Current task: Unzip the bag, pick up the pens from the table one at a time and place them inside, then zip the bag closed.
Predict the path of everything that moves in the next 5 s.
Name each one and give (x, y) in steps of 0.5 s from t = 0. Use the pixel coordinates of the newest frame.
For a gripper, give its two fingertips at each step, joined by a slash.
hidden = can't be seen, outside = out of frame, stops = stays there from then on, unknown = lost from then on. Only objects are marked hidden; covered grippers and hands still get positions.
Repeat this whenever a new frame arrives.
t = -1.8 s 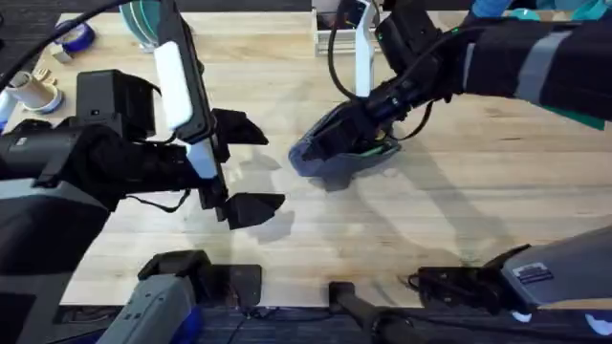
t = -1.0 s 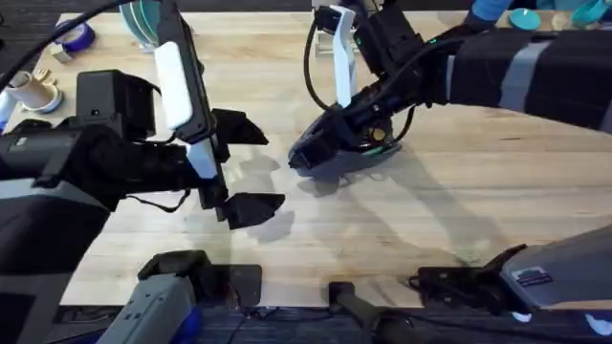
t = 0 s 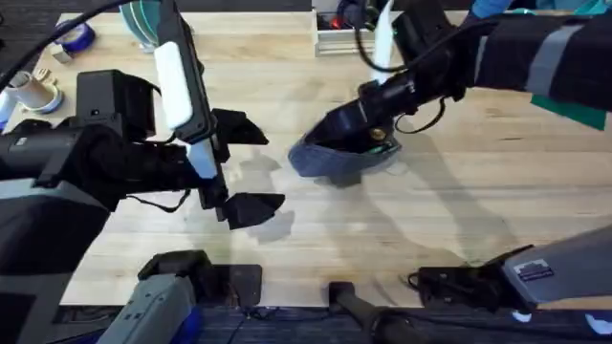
robot's left gripper: (268, 144)/(284, 192) (268, 144)/(284, 192) (268, 144)/(284, 192) (268, 144)/(284, 192) (268, 144)/(284, 192) (273, 155)/(285, 204) stops
robot's right gripper: (306, 139)/(314, 135) (314, 122)/(306, 128) (311, 115)/(306, 114) (308, 133)/(319, 116) (312, 175)/(333, 140) (312, 190)/(334, 145) (314, 194)/(334, 145) (325, 196)/(324, 139) (333, 174)/(335, 119) (324, 176)/(326, 120) (320, 182)/(321, 126)

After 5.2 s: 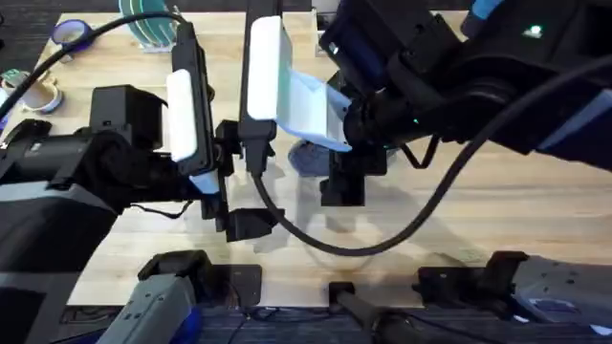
robot's left gripper: (274, 156)/(284, 207) (262, 144)/(275, 194) (270, 142)/(276, 190) (265, 138)/(272, 185) stops
robot's right gripper: (320, 182)/(321, 126) (320, 182)/(321, 126) (318, 185)/(319, 129) (304, 190)/(304, 139) (302, 185)/(303, 137) (301, 175)/(302, 144) (306, 153)/(306, 152) (305, 154)/(305, 154) (310, 154)/(310, 154) (311, 150)/(311, 150) (304, 139)/(304, 139)

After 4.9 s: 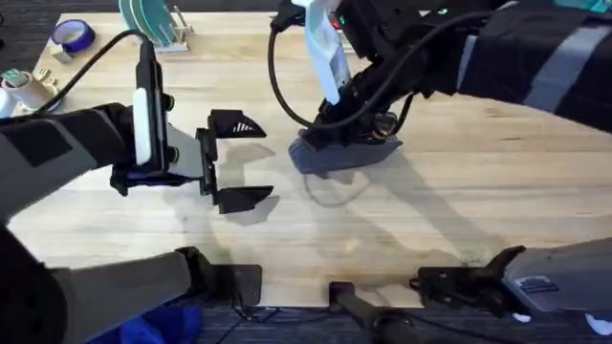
robot's left gripper: (265, 137)/(272, 184) (265, 131)/(275, 176) (282, 136)/(289, 176) (287, 133)/(294, 173) (293, 133)/(298, 173) (298, 132)/(302, 174) (298, 132)/(302, 174) (299, 134)/(302, 171) (300, 152)/(300, 152) stops
robot's right gripper: (304, 139)/(304, 139) (303, 142)/(303, 142) (302, 143)/(302, 143) (302, 143)/(302, 143) (302, 143)/(302, 143) (302, 143)/(302, 143) (302, 143)/(302, 143) (302, 143)/(302, 143) (302, 145)/(302, 145) (305, 141)/(305, 141) (319, 131)/(319, 131)

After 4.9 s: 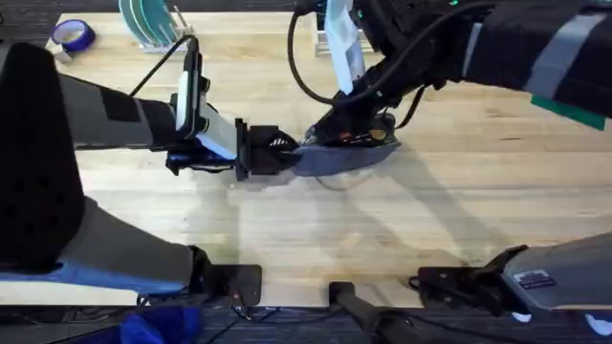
robot's right gripper: (317, 132)/(317, 132) (320, 131)/(320, 131) (338, 123)/(338, 123) (353, 116)/(353, 116) (356, 114)/(356, 114) (358, 114)/(364, 110) (347, 118)/(374, 100) (347, 95)/(380, 81) (315, 119)/(356, 94) (300, 135)/(342, 107) (294, 138)/(334, 113)

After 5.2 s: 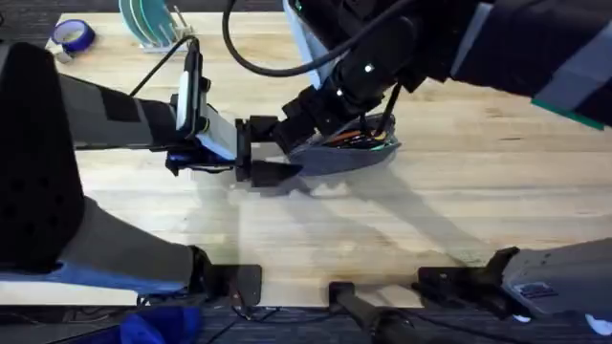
robot's left gripper: (299, 143)/(301, 162) (298, 132)/(302, 174) stops
robot's right gripper: (293, 138)/(334, 113) (295, 140)/(334, 112) (297, 166)/(315, 122) (307, 157)/(315, 113) (303, 160)/(312, 122) (302, 160)/(315, 128) (293, 161)/(305, 132) (295, 168)/(308, 140) (294, 165)/(306, 142) (296, 153)/(307, 139) (291, 151)/(298, 142)

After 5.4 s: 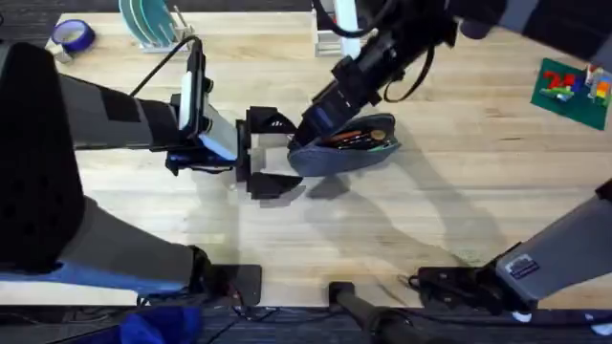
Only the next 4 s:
robot's right gripper: (290, 144)/(298, 131) (291, 149)/(301, 123) (294, 173)/(303, 133) (287, 163)/(296, 122) (287, 163)/(296, 122) (290, 165)/(299, 128) (291, 164)/(300, 128) (292, 166)/(300, 133) (294, 158)/(299, 139)

